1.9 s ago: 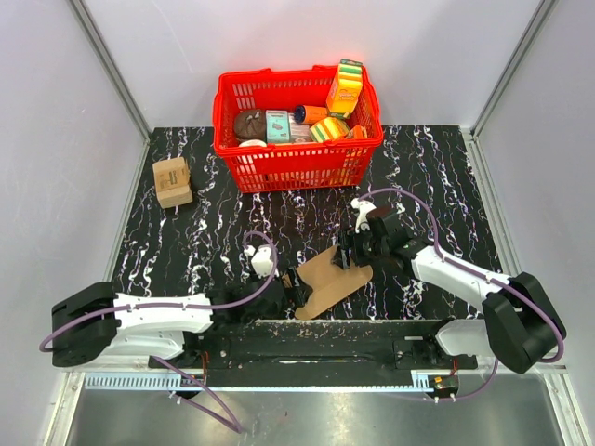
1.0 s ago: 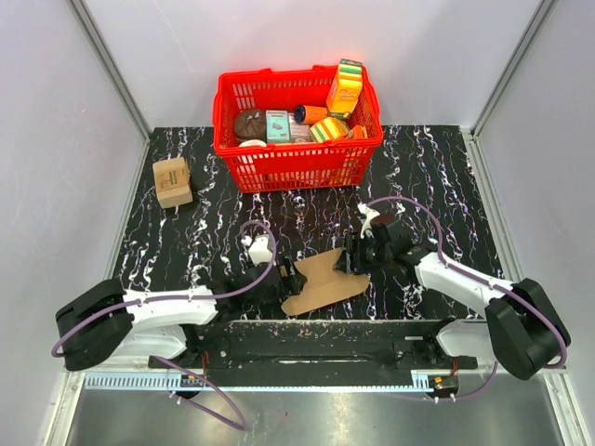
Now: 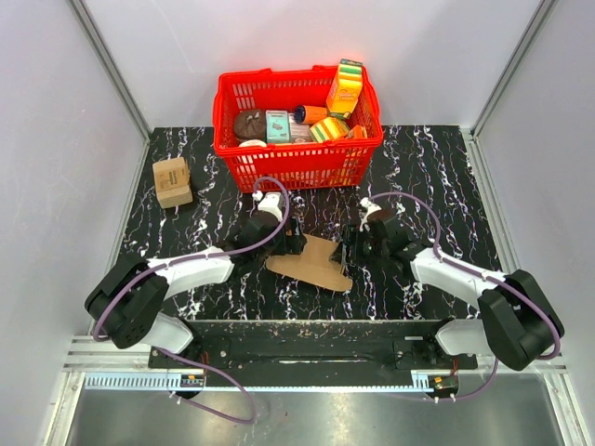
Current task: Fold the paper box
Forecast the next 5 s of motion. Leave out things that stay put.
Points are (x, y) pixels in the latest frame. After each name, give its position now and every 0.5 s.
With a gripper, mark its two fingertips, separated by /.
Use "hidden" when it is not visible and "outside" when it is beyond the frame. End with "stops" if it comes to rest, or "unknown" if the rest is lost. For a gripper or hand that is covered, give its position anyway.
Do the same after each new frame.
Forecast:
robot's left gripper: (281, 238)/(304, 239) (280, 241)/(303, 243) (279, 246)/(302, 248) (276, 247)/(299, 248) (277, 249)/(299, 250) (277, 250)/(299, 252) (277, 251)/(299, 252) (269, 250)/(293, 251) (257, 245)/(283, 246) (265, 262)/(290, 265) (274, 269)/(297, 272)
robot's right gripper: (332, 258)/(349, 258) (332, 254)/(349, 254) (333, 245)/(349, 247) (342, 231)/(360, 234) (344, 242)/(361, 248) (333, 244)/(346, 252) (331, 241)/(344, 250) (351, 231)/(370, 237) (363, 233)/(384, 237) (342, 254)/(362, 254) (338, 260)/(357, 261)

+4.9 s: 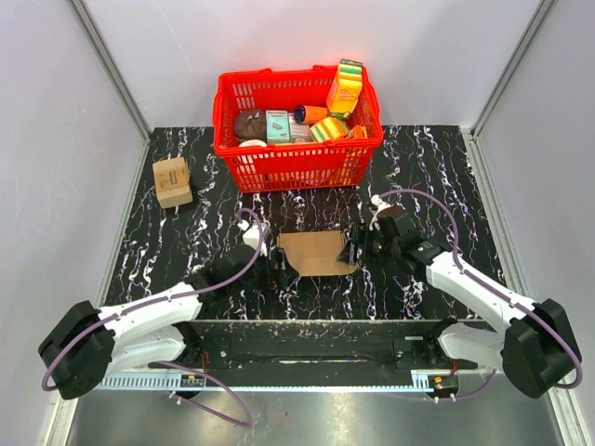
robot's right gripper: (339, 258)/(358, 259) (335, 263)/(351, 264) (333, 264)/(348, 265) (333, 265)/(348, 267) (333, 265)/(347, 267) (335, 267)/(349, 269) stops

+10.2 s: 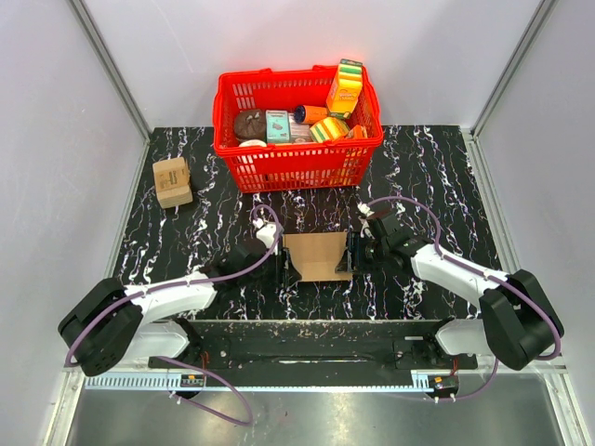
robot's left gripper: (287, 273)/(300, 276) (286, 275)/(299, 278) (283, 274)/(297, 278) (274, 269)/(294, 274) (277, 267)/(294, 271) (280, 258)/(296, 263) (308, 219)/(321, 225) (318, 229)/(328, 235) stops

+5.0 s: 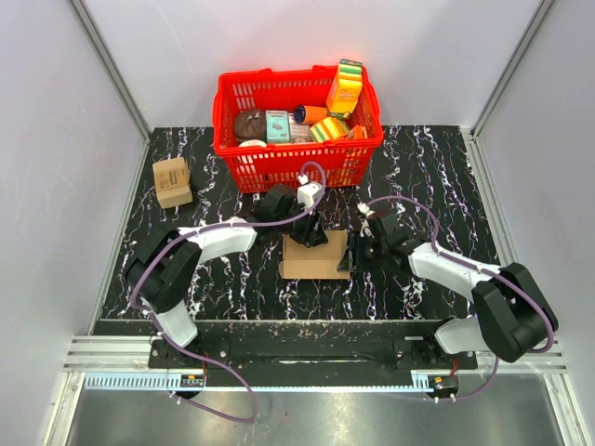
robot's left gripper: (318, 233)/(327, 239) (289, 237)/(304, 247) (274, 261)/(291, 269) (273, 266)/(292, 272) (281, 266)/(295, 270) (284, 268)/(296, 271) stops
robot's right gripper: (340, 268)/(350, 268) (340, 267)/(350, 268) (340, 268)/(350, 268) (340, 267)/(350, 268) (340, 267)/(350, 268) (340, 267)/(350, 268) (340, 267)/(350, 268) (340, 267)/(350, 268) (340, 268)/(350, 268) (339, 267)/(353, 267) (343, 252)/(355, 252)

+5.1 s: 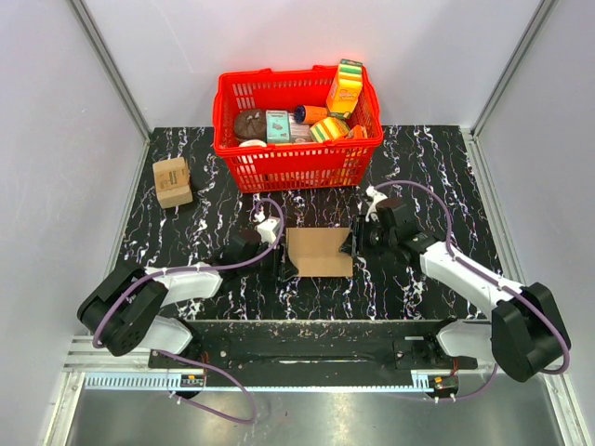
brown paper box: (319, 252) (320, 252) (319, 250) (319, 249) (318, 246) (317, 243) (317, 241) (318, 238) stops
robot's left gripper: (287, 267)/(297, 270) (287, 266)/(297, 270) (287, 266)/(297, 270) (285, 266)/(295, 269) (280, 262)/(292, 266) (274, 256)/(289, 260) (273, 250)/(288, 253) (275, 245)/(290, 248) (265, 244)/(282, 248) (290, 262)/(303, 268) (292, 261)/(305, 266)
robot's right gripper: (341, 249)/(351, 249) (327, 236)/(335, 236) (327, 235)/(334, 234) (325, 233)/(333, 233) (324, 231)/(332, 231) (324, 231)/(332, 230) (324, 230)/(331, 230) (324, 230)/(332, 230) (324, 230)/(332, 229) (325, 230)/(333, 229) (331, 222)/(346, 220)

